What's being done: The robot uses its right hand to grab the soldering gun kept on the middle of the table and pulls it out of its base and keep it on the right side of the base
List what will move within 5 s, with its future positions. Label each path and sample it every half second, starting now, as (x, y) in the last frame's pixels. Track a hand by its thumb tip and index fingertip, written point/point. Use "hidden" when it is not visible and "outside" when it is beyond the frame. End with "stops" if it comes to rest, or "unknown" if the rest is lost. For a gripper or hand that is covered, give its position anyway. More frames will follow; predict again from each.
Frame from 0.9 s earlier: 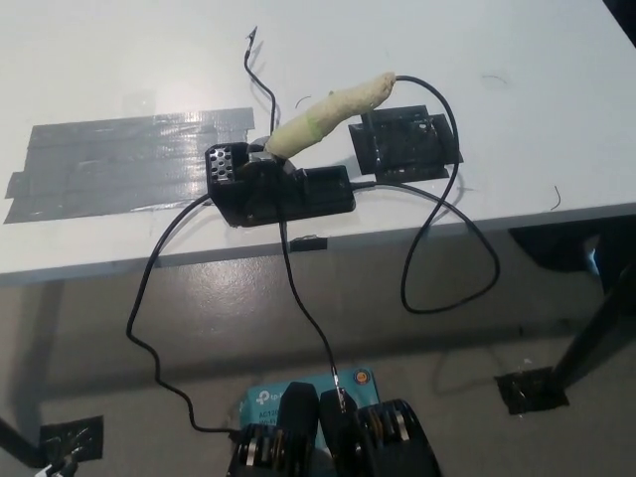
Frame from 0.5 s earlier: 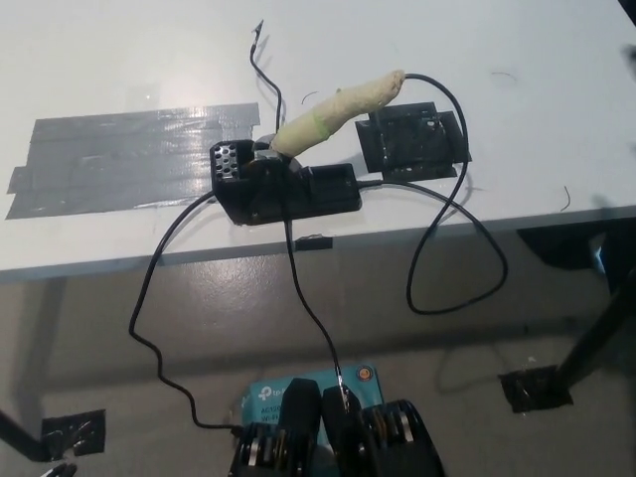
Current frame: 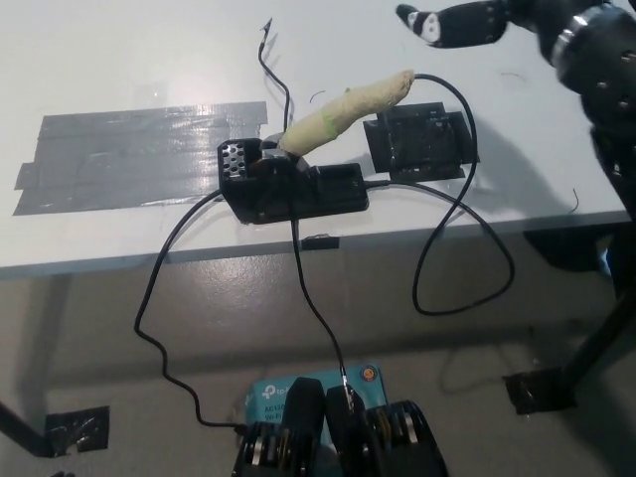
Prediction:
soldering iron with yellow taped handle: (329, 117) (329, 117) (329, 117) (329, 117) (331, 119) (334, 122) (345, 114) (383, 67) (441, 35) (476, 92) (472, 149)
right robot hand: (400, 11)/(405, 0) (363, 51)/(356, 0) (367, 118)/(326, 35) (370, 166)/(308, 69) (374, 174)/(310, 82) (372, 157)/(323, 91) (373, 135)/(343, 99) (414, 88)/(388, 50) (469, 61)/(459, 20) (501, 110)/(497, 74) (493, 172)/(483, 118)

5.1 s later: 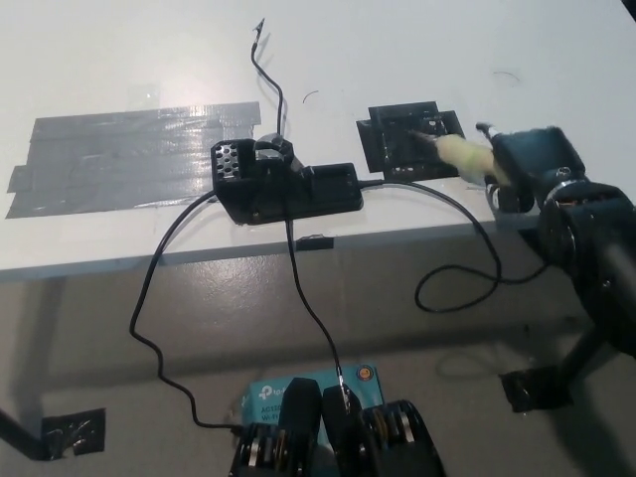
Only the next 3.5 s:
soldering iron with yellow taped handle: (471, 161) (462, 180) (469, 191) (469, 191) (458, 190) (464, 192) stops
right robot hand: (491, 185)/(480, 127) (497, 238)/(471, 161) (504, 210)/(479, 117) outside outside outside outside outside
left robot hand: outside outside outside outside (67, 463)/(43, 471) (63, 446)/(30, 457) (70, 447)/(43, 457) (71, 449)/(45, 457)

